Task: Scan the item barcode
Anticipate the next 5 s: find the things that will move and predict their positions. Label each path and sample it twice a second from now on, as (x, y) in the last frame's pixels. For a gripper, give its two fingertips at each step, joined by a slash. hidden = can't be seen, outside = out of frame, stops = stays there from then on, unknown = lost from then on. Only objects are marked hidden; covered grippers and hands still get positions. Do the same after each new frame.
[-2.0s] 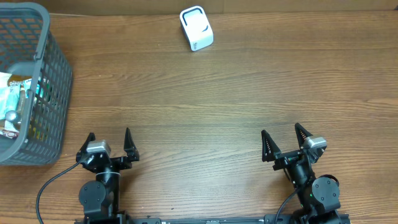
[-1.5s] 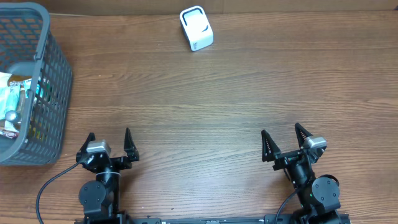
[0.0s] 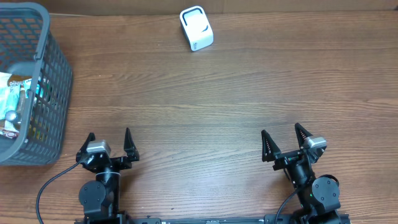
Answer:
robot's left gripper: (94, 134)/(127, 129) (94, 134)/(127, 129) (94, 134)/(126, 129) (88, 126)/(123, 123) (20, 139)/(84, 139) (34, 42)/(87, 40) (50, 25)/(91, 20) outside/(4, 44) outside/(19, 71) outside/(27, 80) (15, 96)/(44, 80)

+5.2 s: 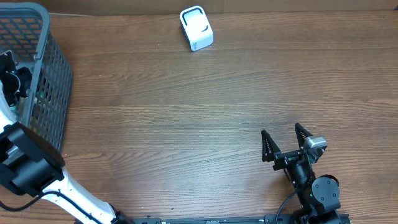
robot's left gripper: (22, 99)/(50, 84) (33, 105)/(59, 91) (39, 103)/(54, 95) (1, 66)/(20, 57) outside/(11, 5) (98, 15)/(121, 10) (189, 53)/(211, 53) (217, 76)/(236, 74) (223, 93)/(241, 92) (229, 99)/(247, 99) (232, 105)/(250, 105)

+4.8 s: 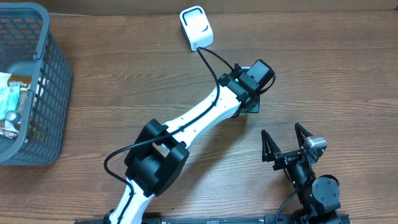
robot's left gripper: (233, 102)/(251, 102) (229, 108)/(246, 109) (230, 111)/(248, 113) (225, 115)/(246, 117) (223, 114)/(251, 118) (227, 109)/(253, 114) (222, 105)/(252, 109) (224, 108)/(242, 112) (224, 105)/(238, 107) (225, 107)/(237, 110) (224, 111)/(236, 112)

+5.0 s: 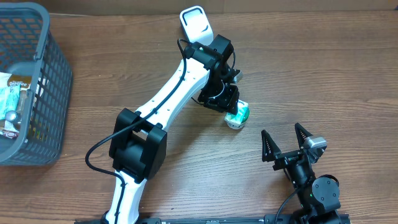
small teal tissue pack: (237, 113) (237, 111) (218, 107) (203, 103) hidden (188, 112) (187, 114) (186, 118) (185, 120) (187, 120) (198, 119)
robot's left gripper: (224, 110)/(236, 112) (229, 113)/(233, 114) (230, 106)/(230, 106) (192, 99)/(192, 99) (187, 114)/(187, 114) (180, 120)/(182, 121) (173, 120)/(190, 125) (170, 114)/(197, 119) (179, 119)/(196, 121) (181, 122)/(195, 123) (194, 119)/(201, 119)

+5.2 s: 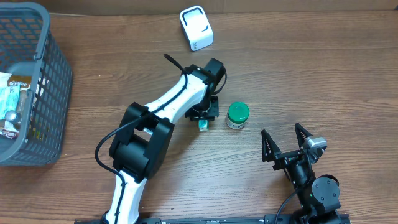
small teal tissue pack: (203, 119) (208, 118) stops
robot's left gripper: (200, 119)/(208, 119) (206, 119)/(215, 118) (198, 120)/(222, 117) (179, 66)/(210, 65) (73, 23)/(113, 12) outside/(17, 48) outside outside/(22, 106) (12, 137)/(36, 113) (22, 127)/(32, 116) (24, 128)/(34, 118)

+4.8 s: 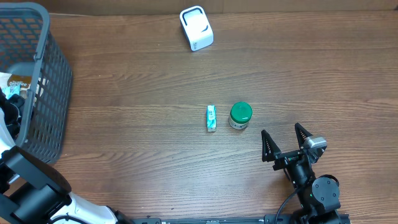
yellow bottle with silver cap: (23, 123) (23, 123) (46, 102) (68, 80) (91, 58) (164, 78) (185, 85) (176, 90) (174, 97) (176, 108) (178, 113)
robot's left gripper: (21, 130)/(35, 115) (26, 127)/(33, 119) outside outside (85, 55)/(98, 50) (160, 70)/(171, 68) (180, 77)/(190, 76) (170, 83)/(180, 82) (168, 87)/(178, 86) (173, 104)/(183, 102) (172, 108)/(184, 105)

